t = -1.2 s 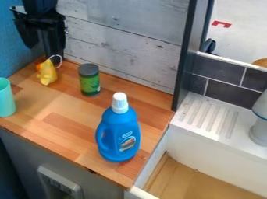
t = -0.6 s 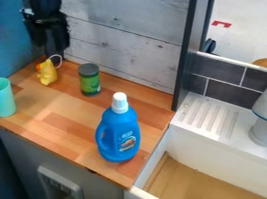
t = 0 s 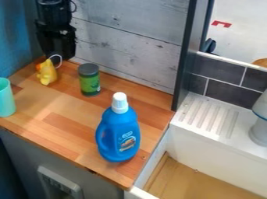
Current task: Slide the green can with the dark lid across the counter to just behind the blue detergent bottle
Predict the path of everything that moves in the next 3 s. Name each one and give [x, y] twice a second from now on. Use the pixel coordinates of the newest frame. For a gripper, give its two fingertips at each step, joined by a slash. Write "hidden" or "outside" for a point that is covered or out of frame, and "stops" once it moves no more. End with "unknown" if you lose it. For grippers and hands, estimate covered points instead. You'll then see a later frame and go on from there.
green can with dark lid: [89, 80] [89, 80] [95, 85] [113, 99] [134, 111] [136, 115] [137, 115]
black robot gripper: [48, 59]/[68, 60] [50, 62]/[68, 62] [61, 71]/[77, 73] [85, 87]/[103, 94] [103, 84]/[123, 90] [93, 52]/[113, 62] [73, 38]/[96, 50]

